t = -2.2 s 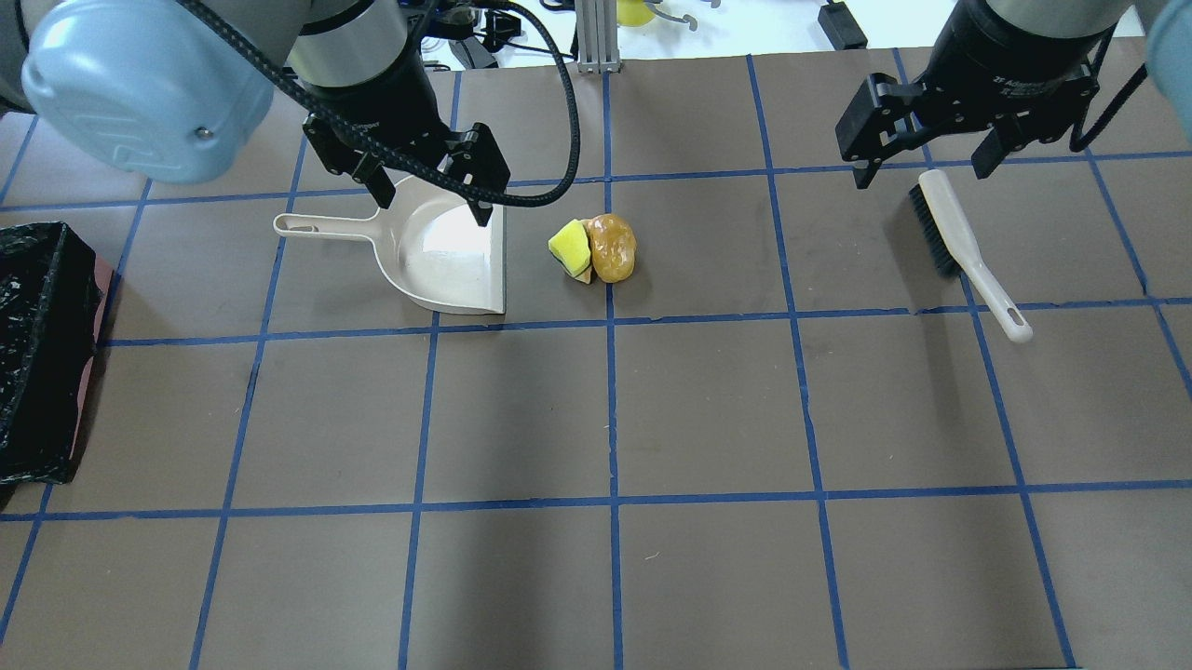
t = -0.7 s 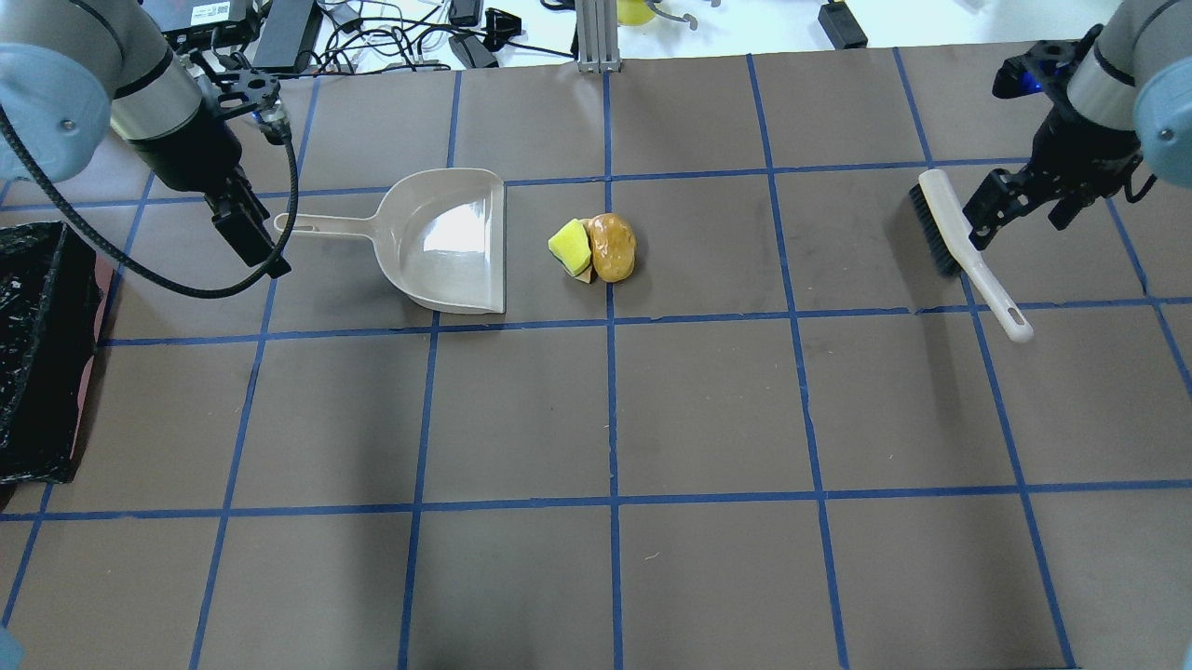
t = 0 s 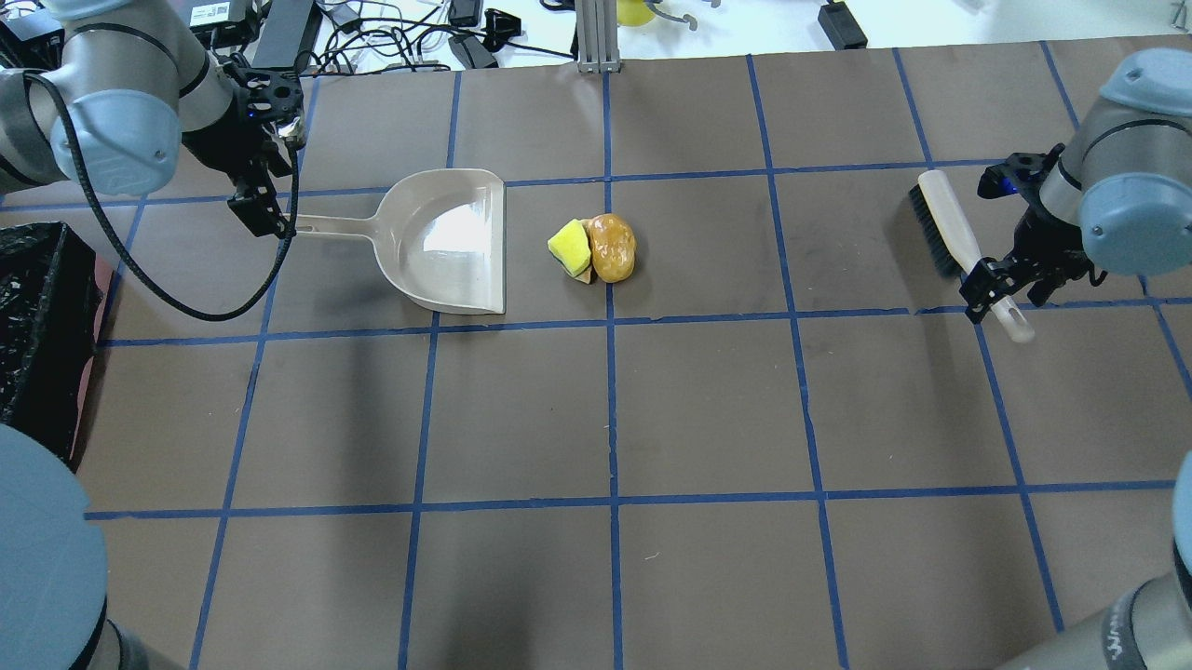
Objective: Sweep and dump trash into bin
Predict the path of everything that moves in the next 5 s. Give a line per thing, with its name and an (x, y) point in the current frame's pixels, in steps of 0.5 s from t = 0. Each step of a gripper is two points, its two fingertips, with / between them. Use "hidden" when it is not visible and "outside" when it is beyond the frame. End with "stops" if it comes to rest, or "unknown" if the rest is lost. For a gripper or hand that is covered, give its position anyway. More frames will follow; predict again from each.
white hand brush with black bristles: (963, 247) (963, 242) (960, 234) (885, 234) (811, 235) (751, 247) (693, 265) (635, 283) (621, 278) (577, 273) (525, 270)
yellow and green sponge: (570, 247) (570, 247) (570, 247) (570, 247) (570, 247) (570, 247) (570, 247) (570, 247) (566, 246) (519, 239) (461, 233)
robot's left gripper: (287, 181)/(291, 237) (305, 168)/(308, 224) (327, 183)/(326, 236) (322, 191)/(314, 242) (327, 198)/(319, 247) (326, 206)/(318, 254) (327, 221)/(322, 257) (328, 231)/(325, 249) stops
robot's right gripper: (973, 317)/(1034, 301) (987, 326)/(1019, 316) (1000, 310)/(1019, 304) (938, 288)/(959, 285) (812, 308)/(834, 307) (700, 339)/(722, 340) (635, 367)/(656, 371) (617, 363)/(637, 368) (604, 360)/(624, 364) (565, 356)/(584, 358) (524, 353)/(544, 353)

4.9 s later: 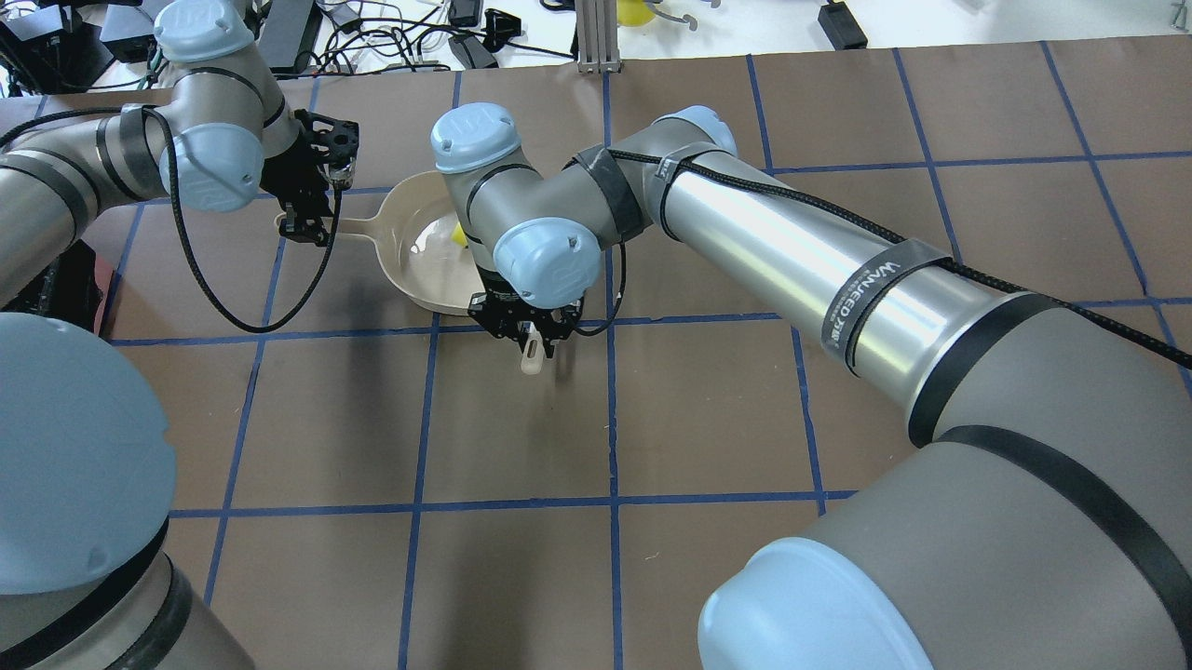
beige dustpan: (428, 238) (428, 238) (428, 238) (430, 238) (401, 236) (356, 232) (297, 232) (137, 256) (2, 266) hidden hidden
white hand brush with black bristles: (534, 270) (485, 268) (457, 260) (515, 236) (654, 231) (810, 232) (948, 234) (960, 240) (968, 239) (965, 246) (966, 257)
yellow and green sponge: (471, 234) (420, 225) hidden (414, 210) (384, 208) (338, 204) (280, 203) (173, 214) hidden hidden hidden
orange-brown toy potato: hidden hidden hidden (458, 234) (427, 233) (379, 231) (318, 233) (203, 255) hidden hidden hidden
pale bread piece: hidden hidden hidden (456, 229) (430, 225) (390, 218) (336, 215) (231, 229) hidden hidden hidden
robot's left gripper: (329, 229)/(327, 248) (330, 229)/(327, 247) (331, 229)/(328, 247) (331, 228)/(329, 246) (332, 224)/(330, 243) (294, 219)/(291, 238) (180, 224)/(172, 244) outside outside outside outside
robot's right gripper: (533, 353)/(552, 353) (484, 353)/(504, 352) (449, 338)/(469, 337) (510, 325)/(531, 325) (659, 312)/(681, 311) (864, 295)/(889, 295) (968, 311)/(990, 309) (984, 317)/(1006, 315) (988, 313)/(1009, 311) (985, 319)/(1006, 317) (977, 319)/(1020, 315)

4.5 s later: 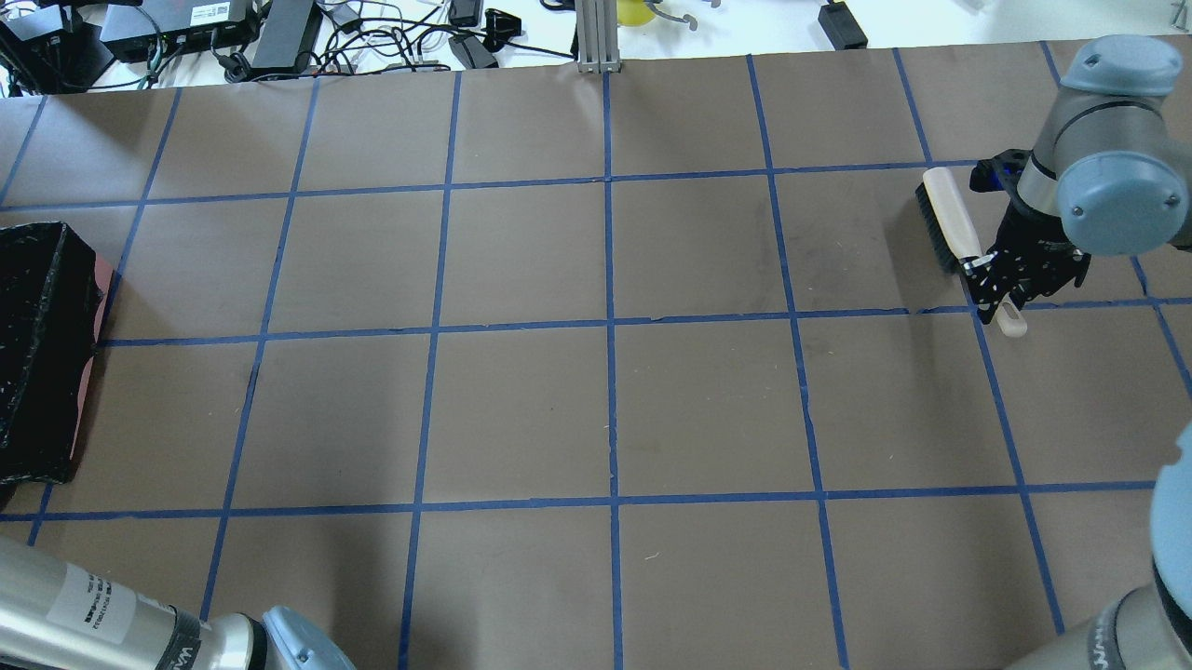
robot's right gripper: (985, 319)/(1006, 317) (977, 319)/(1020, 315) (985, 295)/(1048, 288) (1035, 206)/(1129, 197) (952, 174)/(1059, 173) (817, 169)/(926, 168) (774, 157)/(877, 148) (794, 158)/(893, 146) stops

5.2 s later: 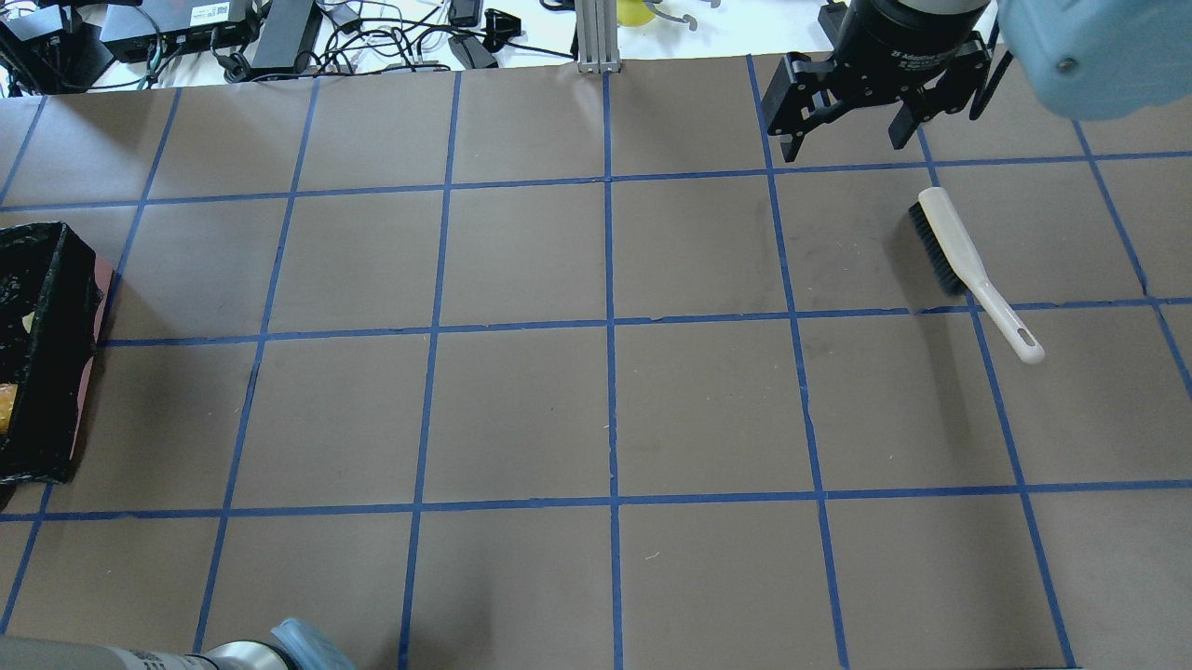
beige dustpan: hidden hidden hidden hidden hidden hidden hidden (74, 281) (265, 245) (354, 232) (399, 227)
robot's left gripper: outside outside outside outside outside outside outside outside (140, 201)/(130, 226) (239, 210)/(232, 231) (293, 208)/(287, 227)
robot's right gripper: (790, 153)/(889, 142) (790, 142)/(889, 131) (797, 154)/(898, 142) (802, 181)/(904, 169) stops

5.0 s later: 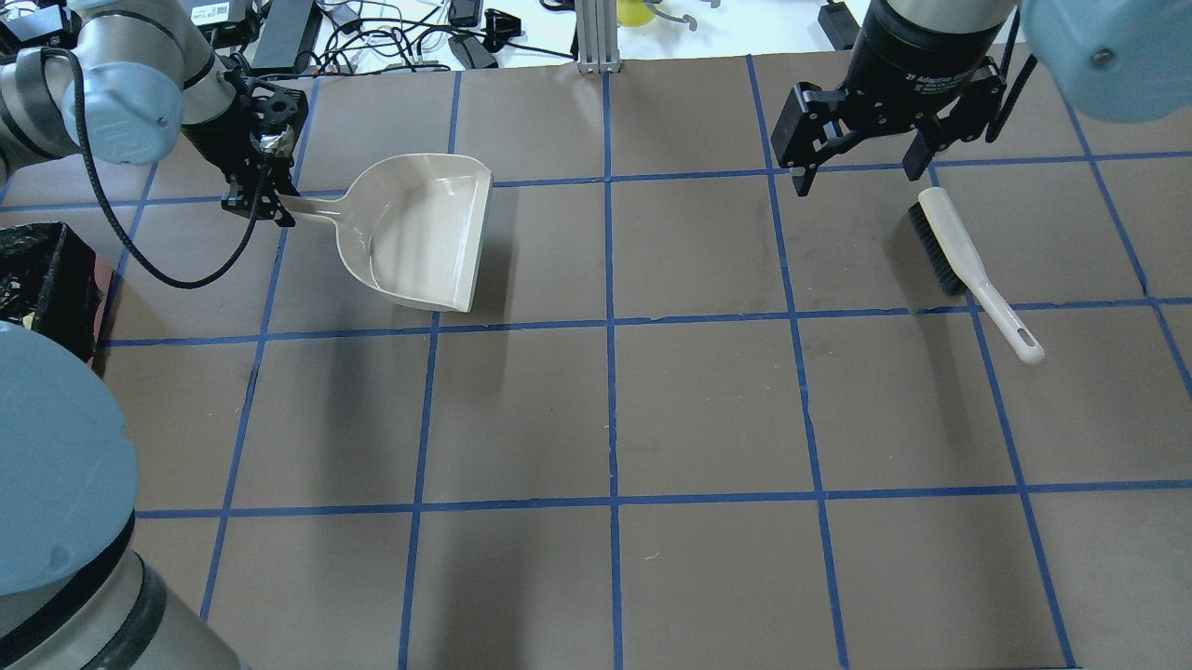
robot's left gripper: (296, 209)/(289, 228) (300, 210)/(293, 228) (309, 211)/(303, 228) (311, 207)/(305, 225) (315, 211)/(309, 230) (300, 194)/(293, 221) (310, 175)/(318, 209) (290, 176)/(337, 207) (259, 199)/(347, 222) (256, 220)/(352, 238) (271, 221)/(364, 238)

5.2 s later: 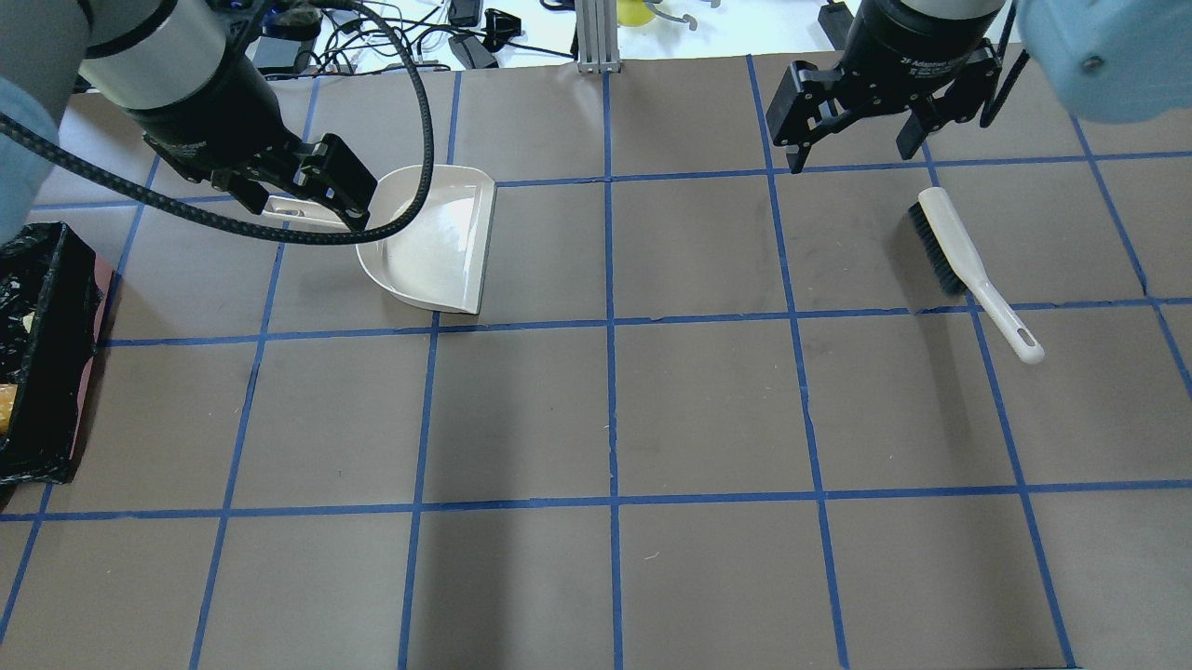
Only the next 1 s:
robot's left gripper: (272, 213)/(364, 230) (260, 226)/(350, 242) (224, 210)/(314, 219)

